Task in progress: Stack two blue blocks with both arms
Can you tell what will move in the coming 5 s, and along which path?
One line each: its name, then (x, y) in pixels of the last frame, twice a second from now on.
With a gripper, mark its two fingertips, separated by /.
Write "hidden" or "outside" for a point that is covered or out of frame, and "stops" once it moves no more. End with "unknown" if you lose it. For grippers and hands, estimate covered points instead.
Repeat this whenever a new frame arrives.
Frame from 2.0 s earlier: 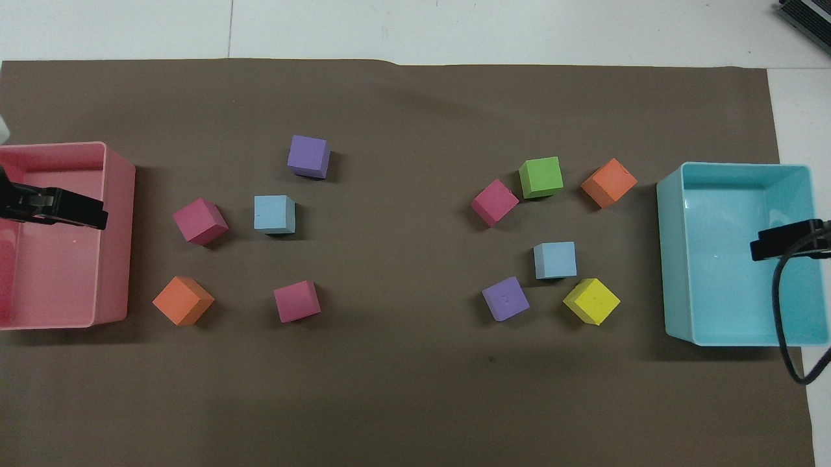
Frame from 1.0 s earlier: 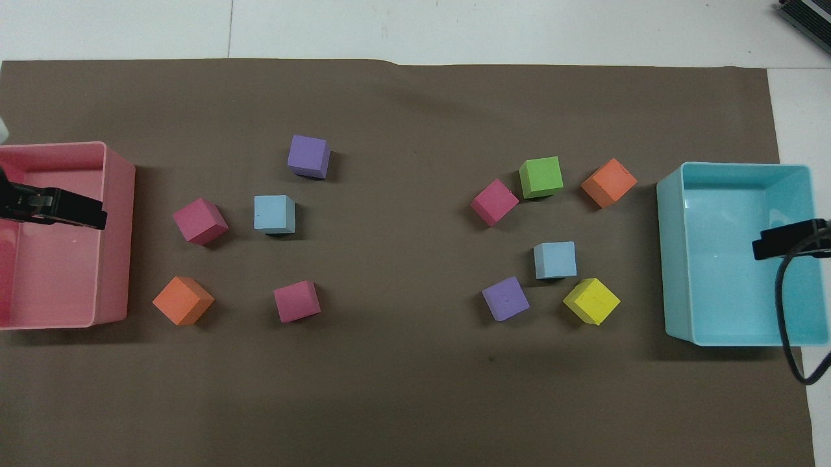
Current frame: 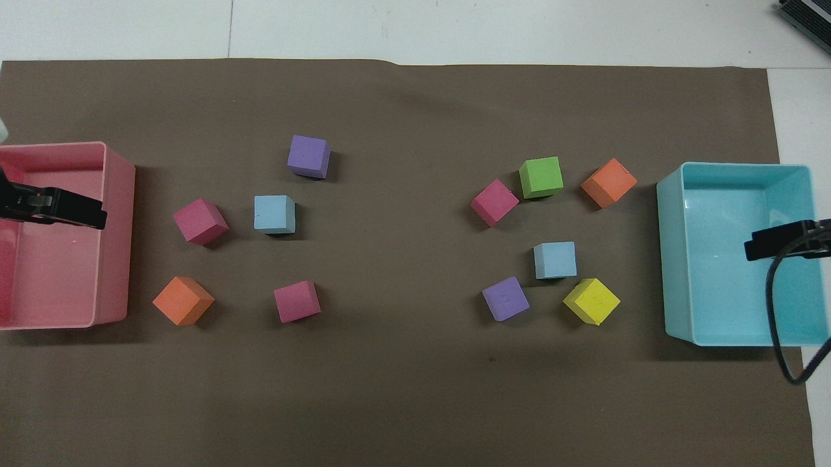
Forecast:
light blue block: (554, 259) (554, 259) (554, 259) (554, 259) (554, 259) (554, 259) (554, 259) (557, 261) (556, 251) (554, 228) (523, 214)
robot's right gripper: (830, 246)/(753, 250) (748, 233)/(682, 238) (648, 233)/(590, 234) (614, 235)/(563, 236) (589, 247)/(542, 245) (582, 260)/(537, 257) (581, 268)/(537, 266) (575, 268)/(539, 267) (568, 261)/(541, 260) (573, 238)/(544, 238) (534, 222)/(502, 223)

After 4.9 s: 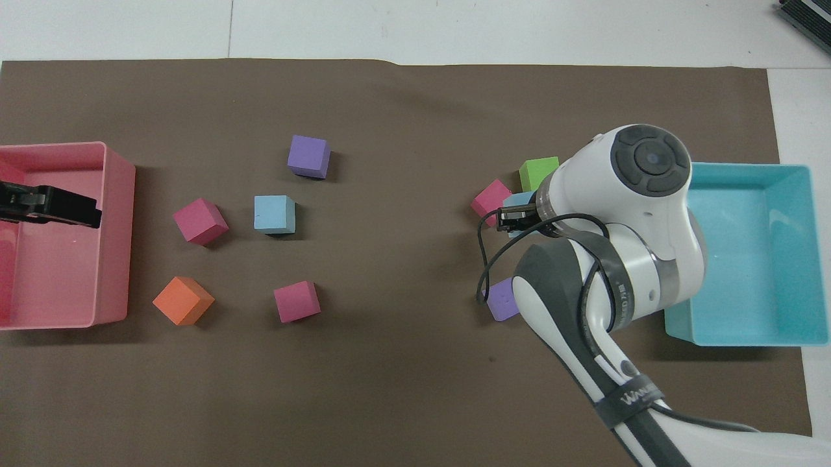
light blue block: (523, 214) hidden hidden hidden hidden hidden hidden (405, 252) stops
robot's left gripper: (90, 217)/(13, 213) (90, 217)/(13, 213) (90, 217)/(13, 213) (90, 217)/(13, 213) (90, 217)/(13, 213) (90, 217)/(13, 213) (90, 217)/(13, 213) (92, 206)/(15, 201) (104, 181)/(29, 176) (145, 160)/(78, 154) (196, 153)/(137, 149)
robot's right gripper: (542, 223)/(511, 225) (457, 231)/(427, 233) (427, 237)/(399, 240) (421, 249)/(394, 251) (425, 256)/(398, 256) (419, 258)/(392, 259) (421, 260)/(392, 261) (430, 245)/(382, 246) (472, 225)/(419, 220) (481, 230)/(434, 220) (476, 236)/(438, 226)

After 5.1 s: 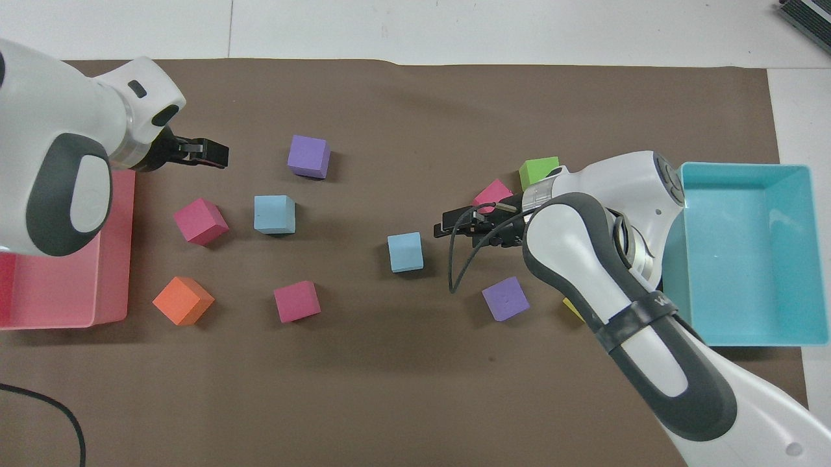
light blue block: (274, 214) (274, 214) (274, 214) (274, 214) (274, 214) (274, 214) (280, 211) (316, 207) (368, 215) (399, 228) (403, 240)
robot's left gripper: (214, 158)/(157, 154) (264, 176)/(214, 174) (275, 187)/(227, 185) (286, 200)/(240, 197) (294, 205)/(248, 203) (291, 212)/(254, 211) (290, 211)/(263, 211) (320, 200)/(291, 201) (388, 208)/(356, 209) (409, 224)/(379, 226) (414, 235)/(384, 238)
robot's right gripper: (473, 241)/(437, 231) (452, 250)/(439, 247) (448, 249)/(448, 249) (444, 252)/(443, 252) (440, 256)/(440, 256) stops

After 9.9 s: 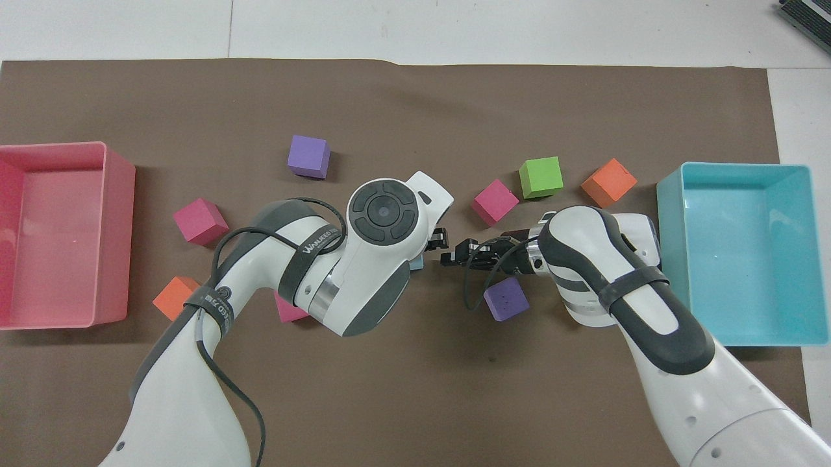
robot's left gripper: (425, 242)/(377, 246) (423, 231)/(371, 236) (296, 200)/(235, 202) (145, 182)/(77, 179) (107, 217)/(33, 212) (113, 218)/(39, 213) (111, 223)/(38, 218) (104, 221)/(30, 216) stops
robot's right gripper: (442, 260)/(442, 260) (443, 259)/(443, 259) (444, 252)/(444, 252) (459, 240)/(459, 240) (507, 228)/(494, 226) (572, 211)/(526, 214) (639, 188)/(585, 195) (745, 189)/(676, 197) (820, 222)/(741, 222) (809, 248)/(734, 247) (823, 247)/(745, 248)

